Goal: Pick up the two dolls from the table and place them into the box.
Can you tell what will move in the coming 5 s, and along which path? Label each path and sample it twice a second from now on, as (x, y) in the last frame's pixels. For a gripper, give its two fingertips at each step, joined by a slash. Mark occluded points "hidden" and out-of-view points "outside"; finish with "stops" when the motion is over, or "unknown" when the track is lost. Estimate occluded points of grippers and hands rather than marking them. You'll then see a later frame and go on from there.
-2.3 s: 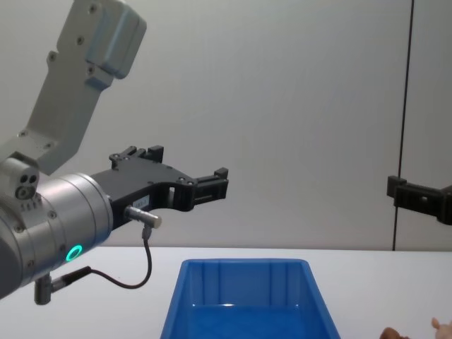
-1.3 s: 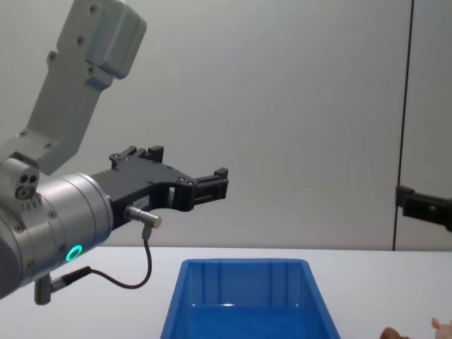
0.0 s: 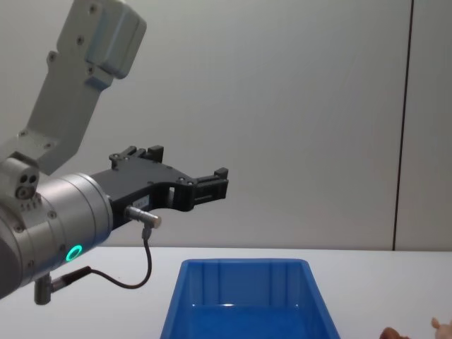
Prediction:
pink toy pig: (444, 331) (444, 331) (443, 329) (441, 322) (439, 314) (402, 270) (361, 241) (316, 268) hidden hidden hidden
right gripper: outside outside outside outside (444, 338)/(451, 333) (401, 292)/(417, 282) (356, 260)/(378, 249) (305, 289)/(331, 276) (283, 294)/(327, 274) (322, 294)/(373, 273) (364, 323)/(416, 302)

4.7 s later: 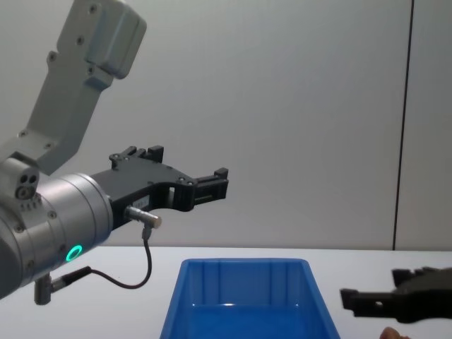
brown toy lion: (393, 335) (393, 335) (393, 335) (390, 322) (387, 309) (348, 264) (306, 305) hidden hidden hidden hidden
left gripper: (158, 153)/(222, 175) (158, 153)/(222, 175) (158, 153)/(222, 175) (158, 153)/(222, 175) (158, 153)/(222, 175) (158, 153)/(222, 175) (158, 153)/(222, 175) (158, 153)/(222, 175) (158, 153)/(222, 175) (158, 153)/(222, 175) (124, 169)/(190, 194)
right gripper: (345, 298)/(397, 278) (376, 338)/(429, 319) outside outside (376, 316)/(401, 304) (339, 272)/(364, 259) (296, 268)/(325, 252) (286, 274)/(330, 253) (319, 275)/(367, 252) (365, 287)/(412, 263) (381, 292)/(428, 267)

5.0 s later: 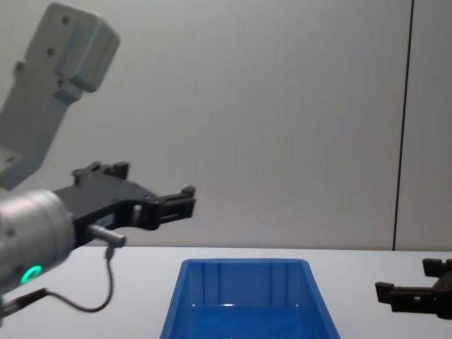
blue toy figure: hidden hidden hidden hidden hidden hidden hidden (107, 306) (153, 249) (183, 280) (201, 325)
left gripper: (124, 169)/(190, 194) (57, 227)/(129, 255) (27, 291)/(97, 319) (36, 321)/(106, 338) outside outside outside (98, 295)/(126, 309) (143, 237)/(168, 249) (163, 201)/(203, 223) (172, 180)/(227, 211)

